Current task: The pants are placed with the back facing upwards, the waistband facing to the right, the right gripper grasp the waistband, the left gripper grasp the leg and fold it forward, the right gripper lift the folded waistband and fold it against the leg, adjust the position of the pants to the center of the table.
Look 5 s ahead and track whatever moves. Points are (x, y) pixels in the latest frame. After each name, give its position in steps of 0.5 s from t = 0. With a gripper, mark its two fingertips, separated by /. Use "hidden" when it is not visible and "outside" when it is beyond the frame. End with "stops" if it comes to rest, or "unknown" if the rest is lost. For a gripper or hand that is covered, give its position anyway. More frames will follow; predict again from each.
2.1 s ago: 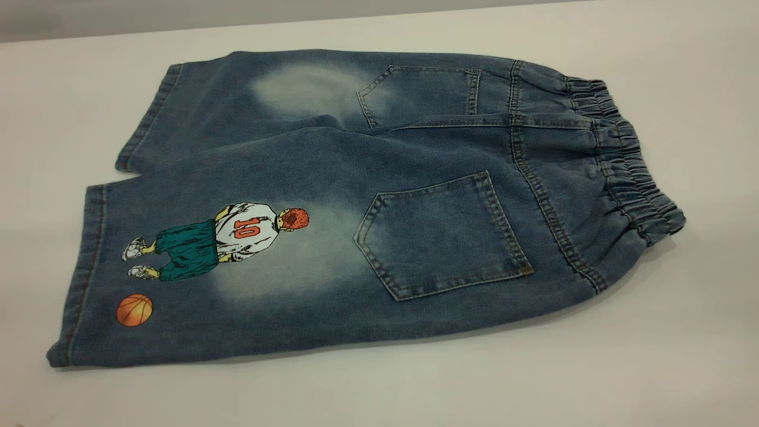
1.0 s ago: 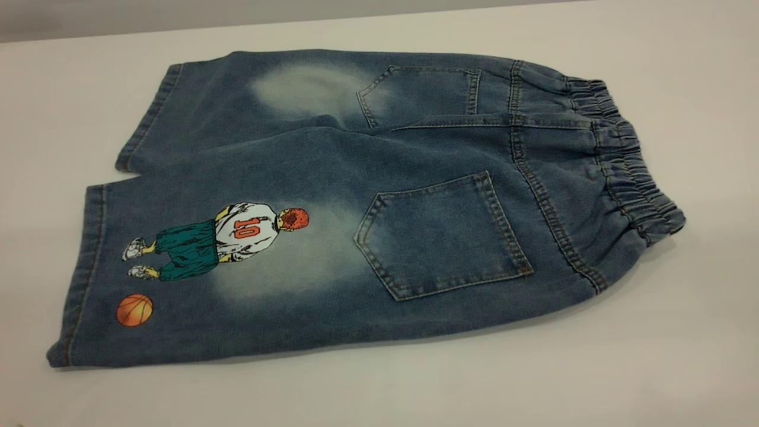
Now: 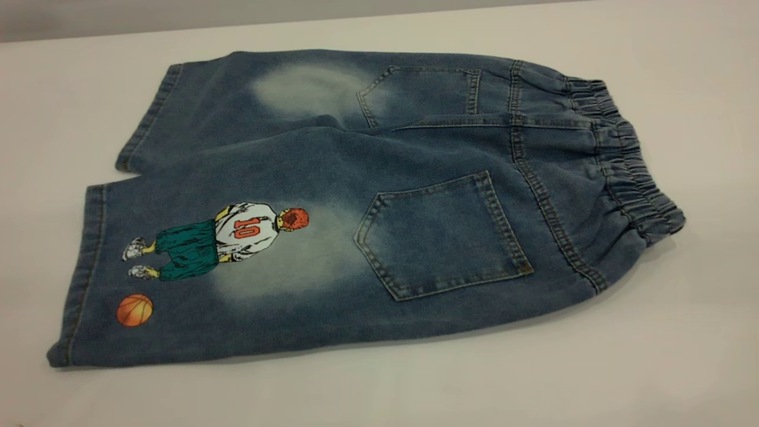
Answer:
robot's right gripper: outside outside outside outside outside (719, 78)/(758, 114) (714, 149)/(756, 181) (686, 173)/(721, 209) (662, 203)/(693, 241) (654, 197)/(677, 230) (661, 209)/(662, 212)

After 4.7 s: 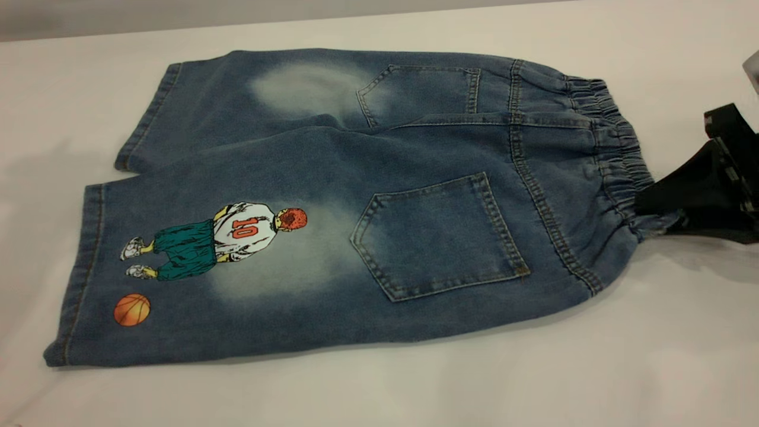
robot's left gripper: outside outside outside outside (13, 206)/(75, 194) (7, 277)/(71, 262) (26, 319)/(89, 306) (40, 354)/(101, 342) (46, 367)/(107, 356) (53, 358)/(112, 347) (56, 355)/(114, 344)
robot's right gripper: (659, 207)/(671, 224) (662, 198)/(664, 200) (653, 168)/(654, 171) (639, 160)/(640, 162) stops

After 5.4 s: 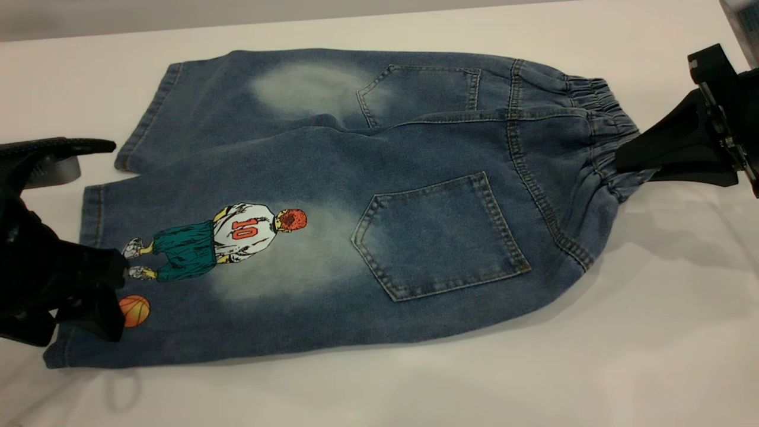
blue denim shorts: (352, 199) (352, 199) (352, 199) (348, 199) (343, 191) (344, 165) (354, 121) (363, 88) (367, 69) (370, 65) (373, 65)
robot's left gripper: (74, 350)/(131, 344) (75, 351)/(129, 344) (75, 360)/(129, 352) (82, 374)/(126, 368) (101, 363)/(110, 362) (73, 275)/(82, 274) (87, 105)/(96, 103) (133, 63)/(141, 62) (164, 13)/(171, 12) outside outside
robot's right gripper: (639, 165)/(641, 167) (639, 165)/(641, 167) (639, 165)/(641, 167) (638, 163)/(640, 166) (638, 163)/(640, 166) (646, 112)/(648, 115) (650, 36)/(652, 40) outside outside outside outside

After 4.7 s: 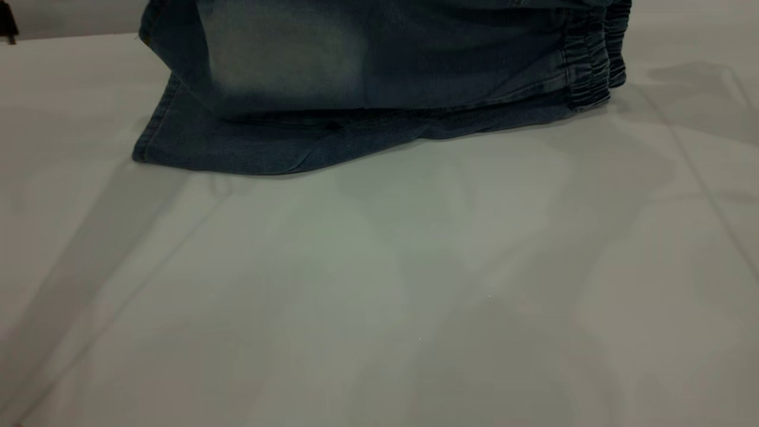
blue denim shorts: (371, 64) (373, 67) (371, 70) (368, 73) (365, 77) (364, 81) (362, 85) (360, 88) (356, 88) (347, 88) (336, 88)
robot's left gripper: outside outside (207, 18)/(213, 18) (207, 22)/(213, 21) (198, 22)/(218, 22) (187, 41)/(231, 41) (189, 39)/(233, 37) (189, 35)/(233, 33) (190, 34)/(235, 31) (191, 30)/(235, 27) outside
robot's right gripper: outside (640, 14)/(642, 16) (642, 15)/(645, 18) (633, 5)/(653, 25) (631, 3)/(654, 26) (629, 1)/(651, 28) (620, 50)/(641, 79) (608, 64)/(629, 99) (590, 50)/(610, 85) (576, 59)/(592, 83) (576, 65)/(578, 68)

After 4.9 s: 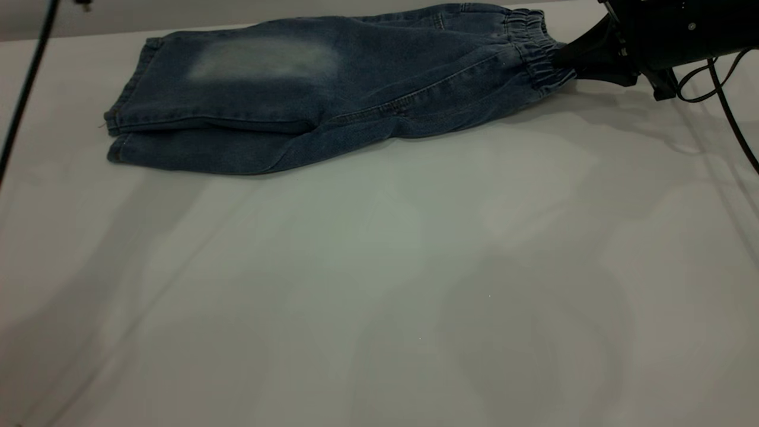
blue denim shorts: (337, 88) (329, 87) (320, 85) (308, 80) (300, 81) (296, 82) (296, 82) (296, 82) (279, 83) (261, 85) (248, 89)
robot's left gripper: outside (319, 4)/(358, 6) (332, 84)/(368, 87) (333, 96)/(368, 100) (333, 98)/(368, 101) (299, 31)/(337, 39) (169, 32)/(211, 42) (186, 79)/(225, 85) (193, 89)/(231, 96) (198, 95)/(235, 100) (187, 62)/(226, 68)
robot's right gripper: (577, 68)/(579, 71) (570, 37)/(572, 41) outside/(574, 3) outside outside outside outside outside outside outside outside

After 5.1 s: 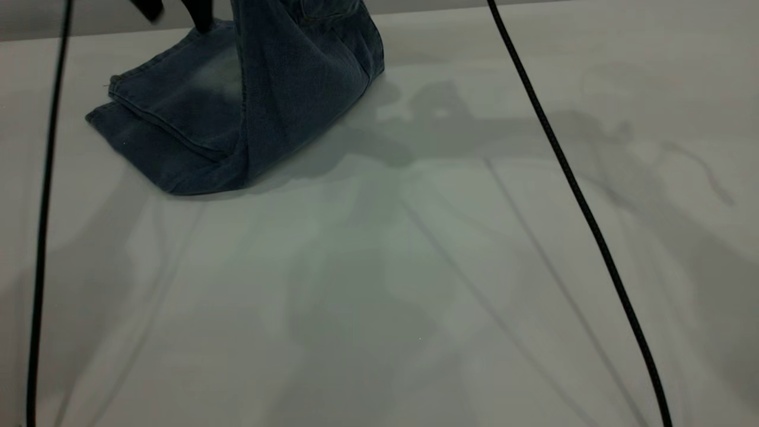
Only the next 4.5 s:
blue denim shorts: (247, 90) (242, 98) (231, 103) stops
robot's left gripper: (174, 31)/(214, 39) outside outside outside outside outside outside outside (185, 25)/(216, 37) (209, 119)/(227, 138)
robot's right gripper: outside outside outside (208, 32)/(215, 37) outside/(230, 29) outside outside outside outside outside

